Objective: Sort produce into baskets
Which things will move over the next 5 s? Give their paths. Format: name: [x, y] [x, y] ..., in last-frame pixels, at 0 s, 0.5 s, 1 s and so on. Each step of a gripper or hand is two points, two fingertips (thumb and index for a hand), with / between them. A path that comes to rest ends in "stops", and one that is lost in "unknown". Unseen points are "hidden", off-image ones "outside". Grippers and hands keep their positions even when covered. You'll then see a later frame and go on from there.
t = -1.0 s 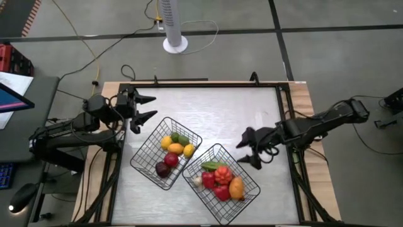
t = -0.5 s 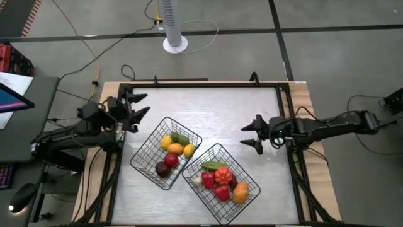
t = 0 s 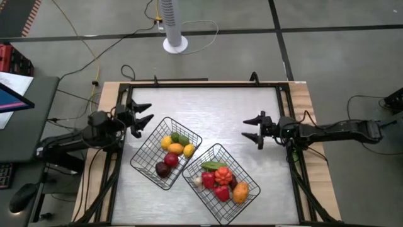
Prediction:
human hand: outside outside outside outside outside outside outside outside [1, 204]/[7, 198] [11, 198]/[27, 186] [10, 199]/[26, 188]
robot's left gripper: [152, 104]/[154, 114] [153, 111]/[156, 121] [149, 106]/[153, 116] [154, 112]/[158, 122] stops
robot's right gripper: [241, 133]/[243, 122] [244, 128]/[247, 117] [246, 123]/[252, 113] stops

